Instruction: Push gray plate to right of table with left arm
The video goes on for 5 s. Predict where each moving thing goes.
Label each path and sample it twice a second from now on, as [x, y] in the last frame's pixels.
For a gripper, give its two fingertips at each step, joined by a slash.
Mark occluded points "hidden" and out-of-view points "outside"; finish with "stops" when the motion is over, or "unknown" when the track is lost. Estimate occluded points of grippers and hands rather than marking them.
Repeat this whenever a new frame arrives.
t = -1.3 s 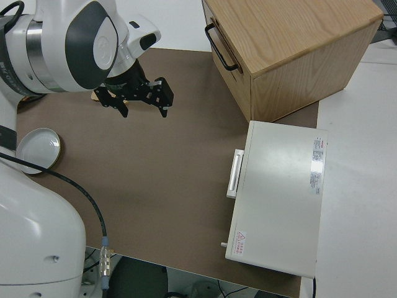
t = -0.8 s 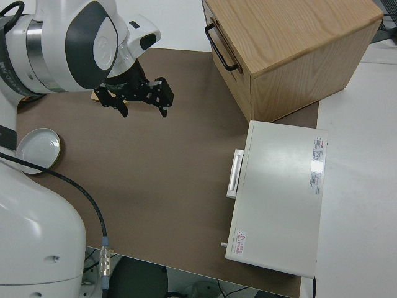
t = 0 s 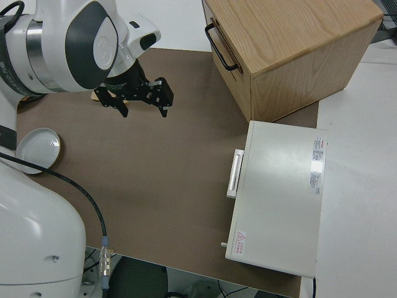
gray round plate: [38, 151] [38, 151] [38, 151] [38, 151] [38, 151] [38, 150] [38, 149] [50, 149] [63, 149] [76, 149] [98, 153]
left gripper: outside outside outside outside [22, 149]/[6, 156] [21, 150]/[12, 155] [21, 152]/[18, 154] [32, 153]/[30, 154] [45, 154]/[43, 156] [57, 155]/[56, 157] [79, 161]/[77, 163]

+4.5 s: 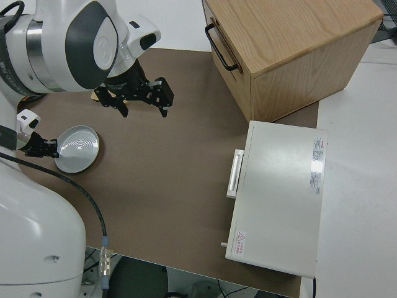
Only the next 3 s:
gray round plate: [77, 149] [99, 154] [116, 157] [122, 157] [127, 158] stops
left gripper: [58, 155]/[56, 157] [80, 161]/[78, 163] [96, 164]/[89, 167] [101, 162]/[83, 167] [105, 160]/[80, 167] outside outside

